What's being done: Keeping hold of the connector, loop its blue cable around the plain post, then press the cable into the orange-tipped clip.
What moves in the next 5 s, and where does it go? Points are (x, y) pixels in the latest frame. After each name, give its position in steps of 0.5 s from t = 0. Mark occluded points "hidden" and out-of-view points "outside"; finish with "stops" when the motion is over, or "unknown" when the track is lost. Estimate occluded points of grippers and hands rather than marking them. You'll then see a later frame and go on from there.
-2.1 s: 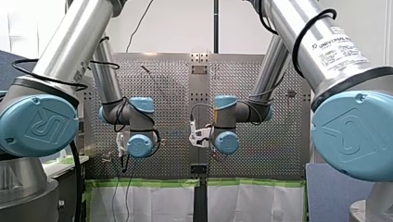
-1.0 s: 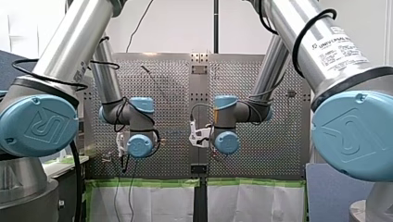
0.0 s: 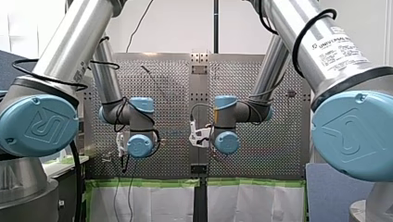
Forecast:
blue cable with connector: (138, 163) (138, 163) (138, 163) (137, 163) (136, 164) (136, 165) (136, 166) (137, 166) (138, 161) (139, 156) (137, 146)
robot's left gripper: (154, 135) (154, 135) (154, 135) (154, 135) (154, 137) (153, 144) (153, 144) (153, 144) (159, 139) (155, 128) (151, 110)
robot's right gripper: (211, 131) (211, 131) (211, 131) (211, 131) (211, 131) (211, 131) (218, 143) (227, 166) (223, 169) (218, 145) (209, 116)

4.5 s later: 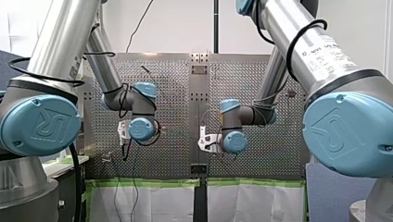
blue cable with connector: (139, 156) (137, 146) (135, 136) (131, 128) (122, 123) (118, 120) (123, 122) (125, 125) (126, 127) (129, 128) (134, 129)
robot's left gripper: (155, 128) (151, 110) (149, 85) (140, 64) (134, 56) (130, 54) (132, 61) (132, 69) (134, 75) (136, 79) (137, 83)
robot's right gripper: (218, 145) (209, 116) (204, 84) (201, 65) (197, 66) (192, 60) (190, 59) (190, 66) (190, 83) (191, 98) (188, 116)

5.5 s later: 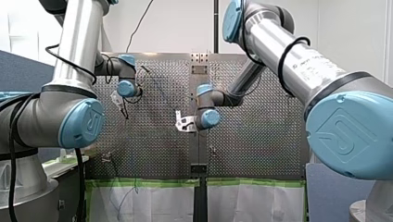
blue cable with connector: (139, 131) (141, 133) (143, 135) (144, 133) (146, 130) (147, 127) (148, 125) (149, 125) stops
robot's left gripper: (139, 91) (139, 91) (139, 91) (139, 91) (139, 91) (138, 92) (138, 93) (139, 93) (139, 94) (132, 98) (126, 100)
robot's right gripper: (189, 126) (194, 147) (200, 167) (209, 189) (219, 187) (225, 172) (228, 157) (233, 151) (240, 172) (238, 175) (238, 175)

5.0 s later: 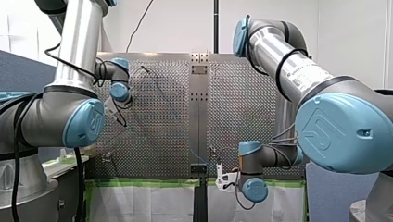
robot's left gripper: (126, 100) (124, 101) (124, 101) (122, 96) (126, 96) (126, 92) (132, 91) (129, 83) (132, 73) (132, 61) (132, 56)

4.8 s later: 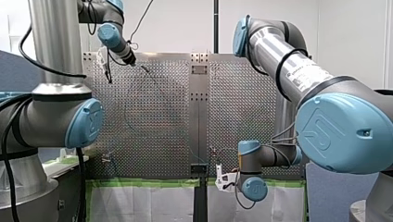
robot's left gripper: (131, 60) (137, 50) (139, 54) (135, 62) (136, 62) (136, 61) (134, 61) (137, 61) (145, 65) (153, 73) (159, 74)

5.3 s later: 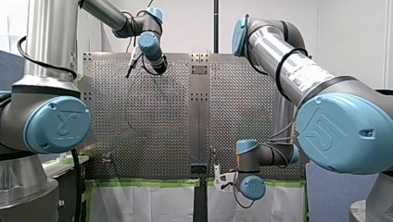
robot's left gripper: (163, 70) (165, 73) (165, 79) (164, 88) (162, 88) (163, 97) (160, 97) (161, 103) (164, 113) (168, 123) (171, 132)

